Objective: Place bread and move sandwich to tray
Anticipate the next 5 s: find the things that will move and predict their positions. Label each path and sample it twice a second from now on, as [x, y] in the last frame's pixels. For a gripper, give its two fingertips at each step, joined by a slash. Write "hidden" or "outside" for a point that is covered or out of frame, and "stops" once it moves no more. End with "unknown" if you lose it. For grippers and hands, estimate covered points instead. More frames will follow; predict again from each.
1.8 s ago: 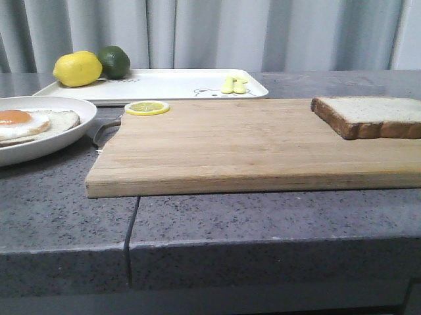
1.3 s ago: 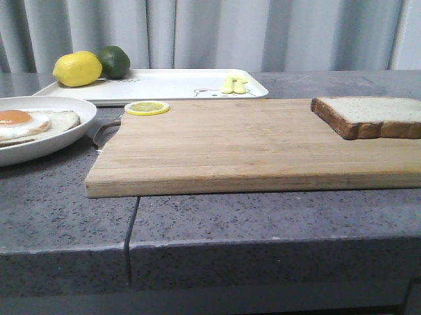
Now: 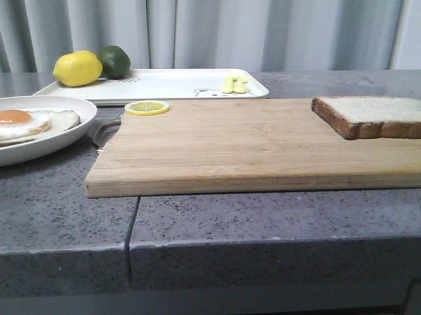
bread slice with brown crust: [375, 117] [375, 117] [375, 117] [367, 112] [360, 113] [339, 31] [227, 14] [93, 19] [37, 45] [26, 66] [14, 88]
robot's right gripper: outside outside outside outside outside outside outside outside [78, 30]/[85, 39] [56, 60]/[63, 69] [55, 73]/[62, 82]

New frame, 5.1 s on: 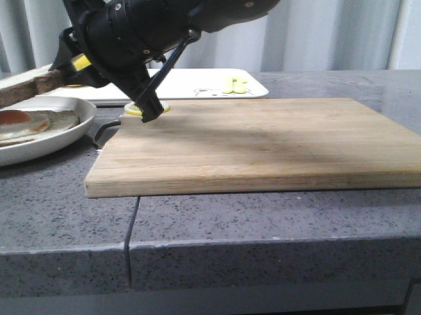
bread slice with brown crust: [14, 89] [18, 96] [20, 100] stops
robot's right gripper: [56, 74]/[62, 83] [50, 74]/[68, 100] [48, 70]/[74, 104] [81, 12]/[108, 47] outside outside outside outside outside stops

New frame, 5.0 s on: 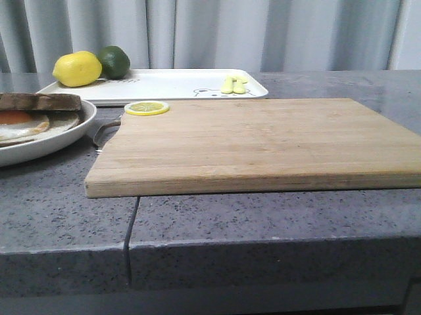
bread slice with brown crust: [22, 102] [22, 102] [22, 102] [23, 102] [25, 101] [27, 100] [30, 95] [42, 61] [62, 16] [104, 14] [138, 28]
round white plate: [12, 130] [12, 130] [12, 130] [12, 130] [15, 130] [17, 129] [21, 125] [34, 91] [59, 41] [100, 38] [133, 49]
fried egg: [9, 124] [9, 124] [9, 124] [10, 124] [12, 123] [15, 122] [19, 117] [31, 81] [55, 31] [100, 29] [136, 42]
pale bread slice: [20, 130] [20, 130] [20, 130] [20, 130] [22, 129] [25, 129] [29, 125] [41, 91] [62, 40] [104, 36] [137, 48]
robot's left gripper: outside outside outside outside outside outside outside outside outside [48, 25]/[50, 24] [87, 48]/[88, 47]

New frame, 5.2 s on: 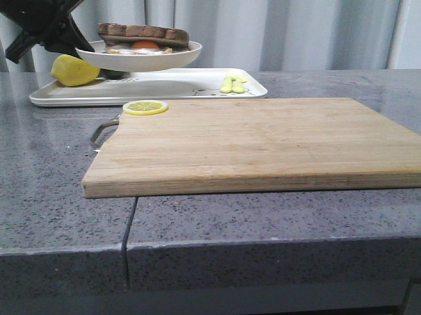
bread slice with brown crust: [143, 35] [167, 49] [164, 46] [165, 55] [165, 64] stops
round white plate: [139, 56] [163, 68] [160, 66] [161, 74] [161, 81] stops
fried egg: [141, 49] [164, 62] [162, 60] [163, 69] [164, 77] stops
pale bread slice: [143, 55] [166, 68] [164, 65] [164, 73] [165, 81] stops
robot's left gripper: [94, 56]/[95, 55] [121, 70]/[121, 70] [119, 66]/[119, 66] [120, 80]/[121, 79] [122, 87]/[122, 86] [118, 89]/[127, 80] [106, 71]/[121, 62] outside outside outside outside

